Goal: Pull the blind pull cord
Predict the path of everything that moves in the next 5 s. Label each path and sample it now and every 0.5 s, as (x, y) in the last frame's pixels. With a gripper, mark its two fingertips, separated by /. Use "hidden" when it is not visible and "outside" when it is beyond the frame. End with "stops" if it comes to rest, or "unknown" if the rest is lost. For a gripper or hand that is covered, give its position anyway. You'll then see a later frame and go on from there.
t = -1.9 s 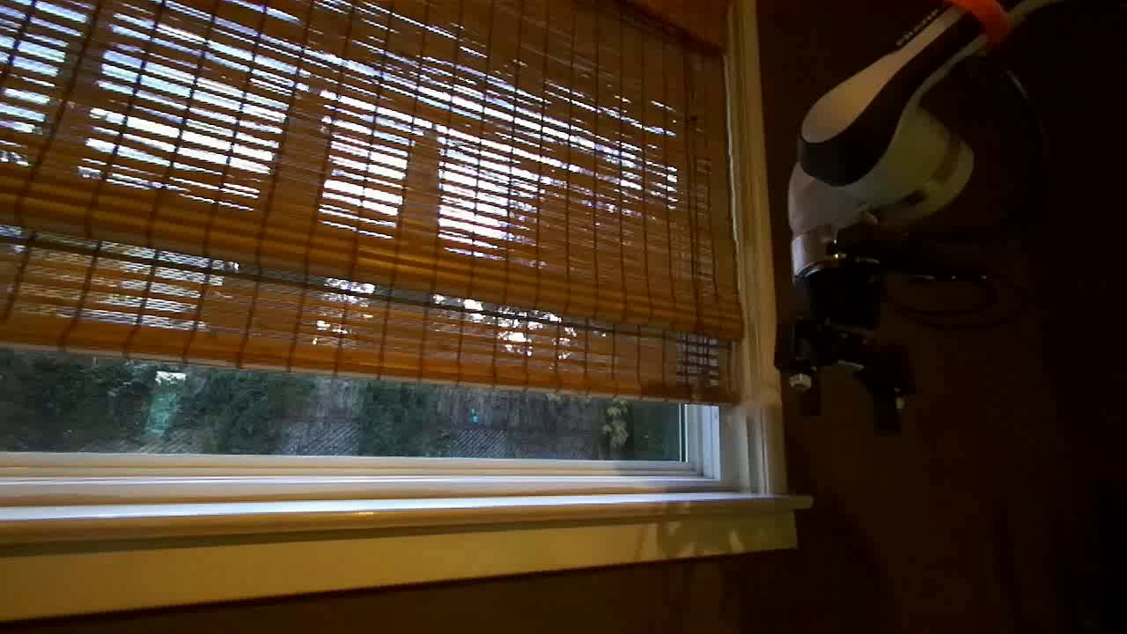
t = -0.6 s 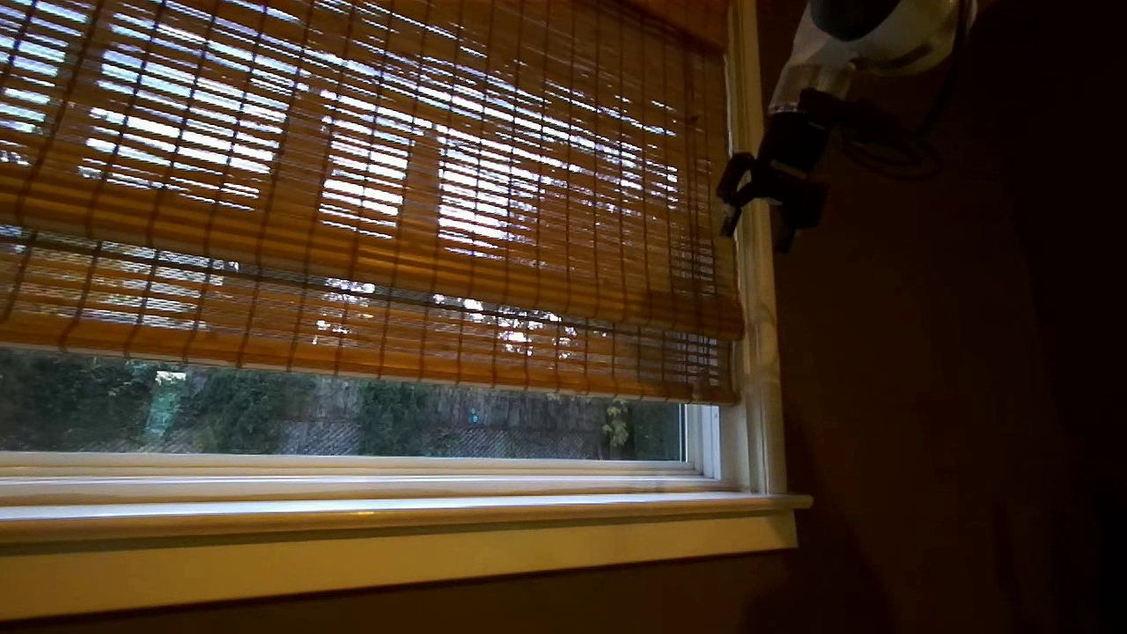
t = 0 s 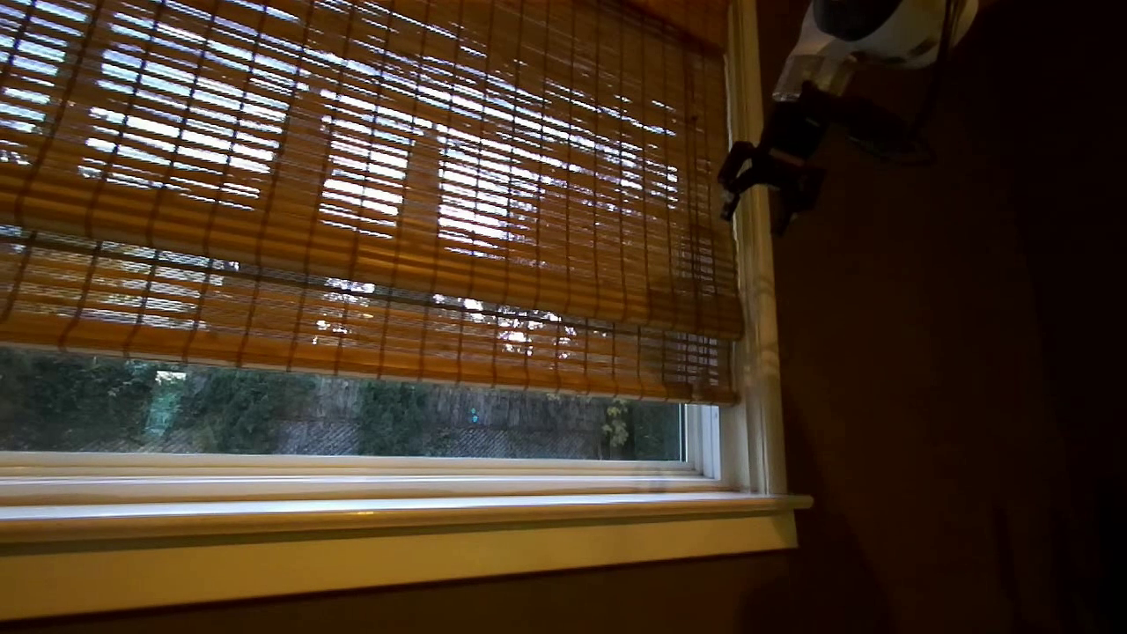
blind pull cord: (694, 238) (694, 238) (694, 238) (694, 238) (693, 238) (710, 238) (721, 242) (736, 253) (759, 275) (772, 290) (781, 303)
bamboo window blind: (373, 188) (373, 188) (373, 188) (373, 188) (372, 188) (373, 188) (374, 184) (377, 174) (385, 153) (391, 138) (396, 126)
black robot gripper: (726, 220)/(777, 234) (701, 207)/(747, 219) (685, 197)/(727, 208) (678, 210)/(705, 215) (681, 215)/(689, 218) (702, 215)/(709, 218) (715, 216)/(722, 219) (729, 227)/(736, 230) (744, 256)/(751, 258) (763, 276)/(770, 279) (774, 290)/(781, 294)

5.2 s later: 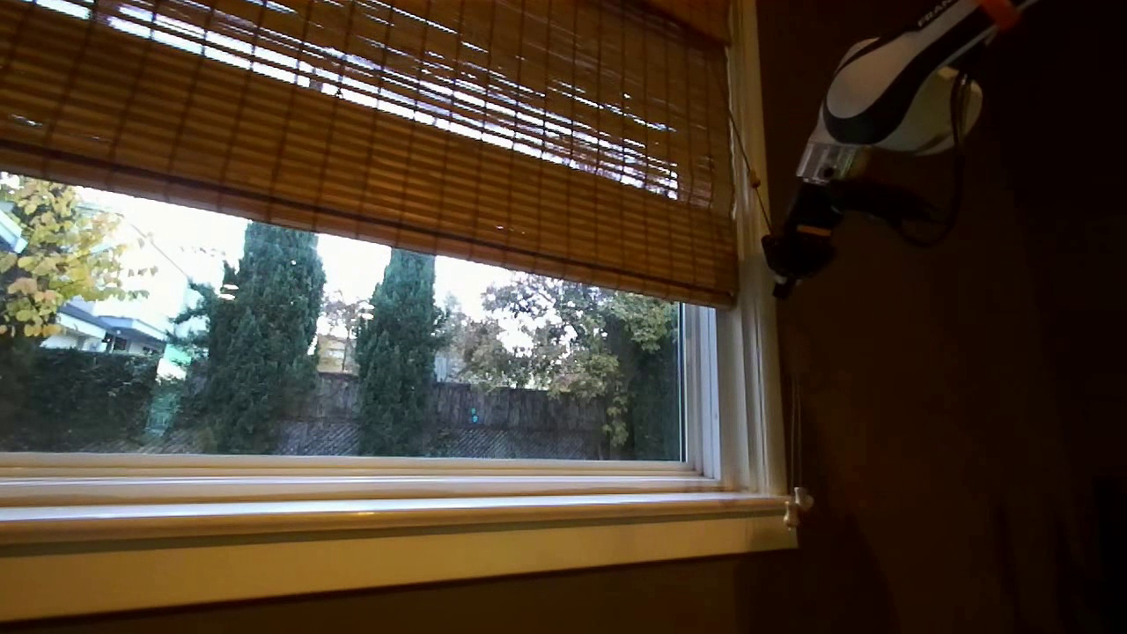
blind pull cord: (784, 306) (785, 308) (773, 305) (773, 310) (777, 312) (775, 312) (776, 313) (777, 313) (773, 313) (761, 313) (726, 309)
black robot gripper: (777, 294)/(784, 298) (775, 292)/(782, 296) (764, 292)/(771, 296) (764, 301)/(771, 305) (766, 305)/(773, 308) (766, 306)/(773, 309) (768, 307)/(775, 311) (770, 308)/(777, 312) (766, 308)/(773, 312) (755, 308)/(762, 312) (763, 351)/(777, 357)

